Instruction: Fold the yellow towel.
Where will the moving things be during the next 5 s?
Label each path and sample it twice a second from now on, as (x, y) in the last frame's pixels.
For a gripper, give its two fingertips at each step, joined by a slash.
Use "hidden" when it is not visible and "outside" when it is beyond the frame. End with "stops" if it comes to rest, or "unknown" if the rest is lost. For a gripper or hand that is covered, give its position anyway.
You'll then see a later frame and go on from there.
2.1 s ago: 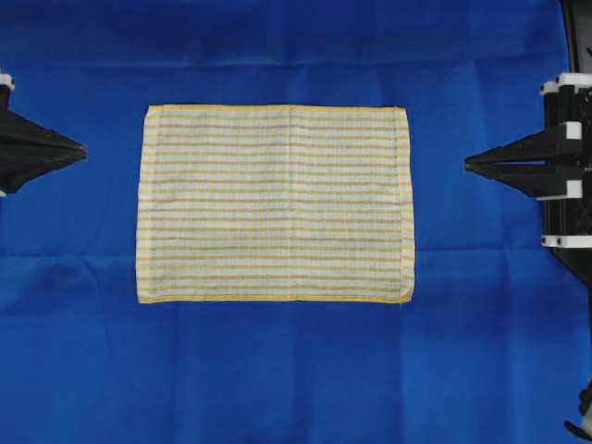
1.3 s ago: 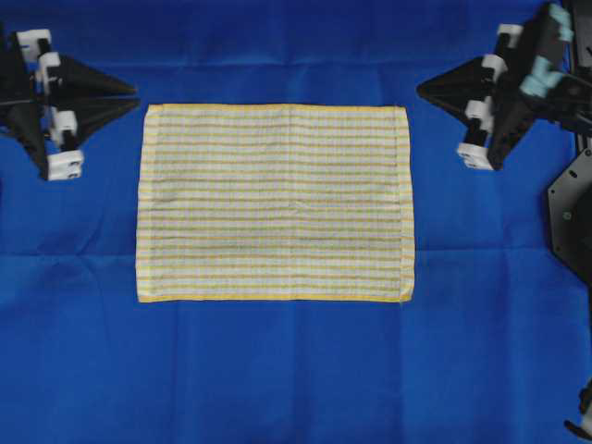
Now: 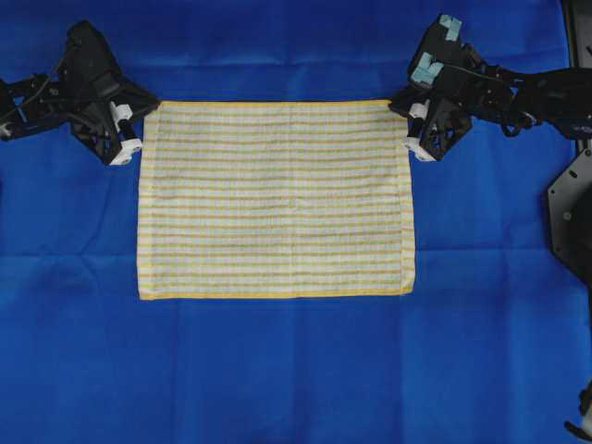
yellow striped towel: (276, 200) (276, 196) (277, 190) (277, 202) (276, 225) (275, 236) stops
robot's left gripper: (152, 102)/(154, 106) (154, 96)/(155, 100) (148, 82)/(150, 86) (148, 109)/(150, 113) (144, 199)/(144, 204) (138, 252)/(137, 256) (142, 256)/(141, 261) (144, 229)/(137, 286) (153, 164)/(159, 214) (156, 158)/(165, 203) (151, 173)/(157, 208)
robot's right gripper: (394, 107)/(399, 101) (395, 100)/(400, 94) (401, 94)/(406, 88) (403, 128)/(408, 121) (401, 195)/(404, 187) (404, 244)/(405, 236) (401, 256)/(403, 247) (403, 290)/(407, 241) (396, 219)/(410, 176) (394, 209)/(410, 168) (398, 210)/(413, 174)

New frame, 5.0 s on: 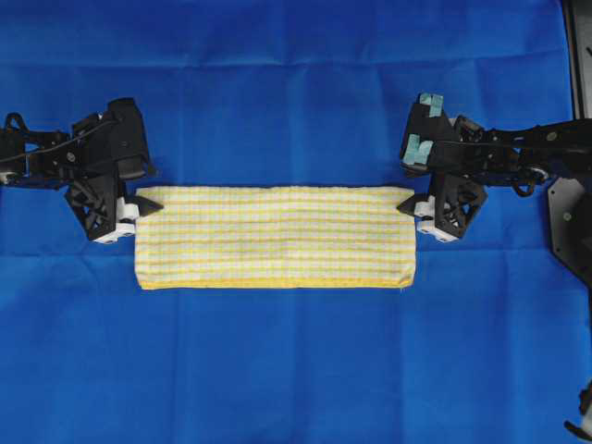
yellow striped towel: (275, 238) (275, 236) (276, 224) (276, 176) (275, 179) (287, 150) (316, 131) (353, 139) (383, 143) (347, 158) (317, 169)
robot's left gripper: (152, 171)/(158, 210) (149, 192)/(150, 197) (154, 182)/(155, 187) (140, 170)/(141, 177) (151, 207)/(151, 213) (193, 247)/(193, 254) (281, 271)/(281, 278) (368, 280)/(368, 287) (411, 284)/(411, 292) (356, 282)/(355, 289) (293, 282)/(293, 289)
robot's right gripper: (398, 211)/(413, 173) (404, 199)/(406, 192) (404, 188)/(407, 180) (418, 177)/(419, 168) (396, 137)/(399, 129) (378, 44)/(384, 37) outside outside outside (326, 16)/(332, 9) (285, 31)/(290, 25)

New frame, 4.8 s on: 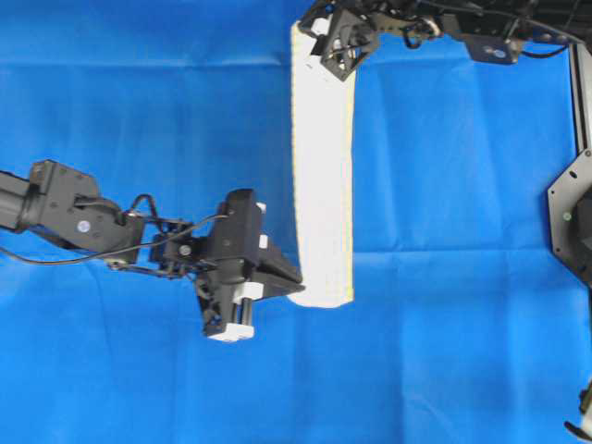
yellow striped towel: (323, 166) (307, 174) (297, 178) (294, 179) (294, 179) (294, 179) (294, 179) (294, 178) (292, 170) stops
robot's left gripper: (304, 282)/(303, 288) (291, 281)/(290, 291) (276, 248)/(273, 301) (237, 160)/(239, 216) (215, 116)/(222, 169) (231, 69)/(245, 122) (240, 21)/(263, 66) (246, 26)/(267, 61) (258, 42)/(261, 48) (255, 36)/(259, 42) (257, 41)/(261, 47)
robot's right gripper: (296, 26)/(301, 19) (280, 40)/(284, 33) (260, 68)/(282, 26) (305, 98)/(322, 49) (361, 140)/(375, 91) (344, 87)/(366, 46) (330, 59)/(356, 28) (321, 61)/(348, 34) (330, 54)/(336, 48) (329, 43)/(335, 37) (331, 44)/(337, 39)

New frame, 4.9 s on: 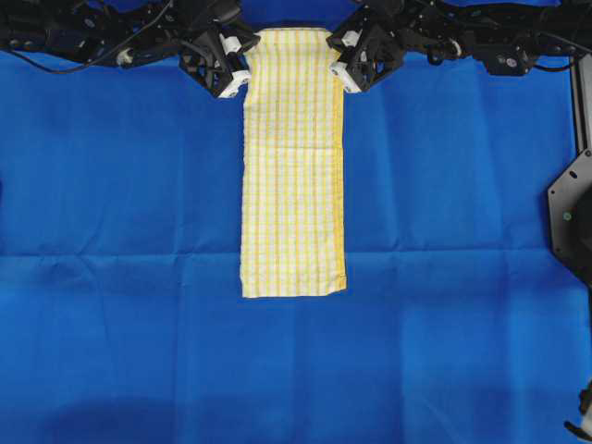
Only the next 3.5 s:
yellow striped towel: (293, 164) (293, 187) (293, 209) (292, 224) (293, 228) stops
robot's left gripper: (255, 35)/(258, 41) (254, 86)/(256, 93) (247, 176)/(248, 182) (249, 243)/(249, 250) (256, 261)/(255, 268) (255, 265)/(254, 272) (240, 236)/(237, 283) (190, 214)/(183, 265)
robot's right gripper: (330, 41)/(337, 35) (334, 88)/(339, 81) (331, 171)/(335, 163) (330, 230)/(332, 221) (333, 258)/(335, 248) (334, 263)/(335, 253) (332, 292)/(337, 241) (385, 270)/(381, 214)

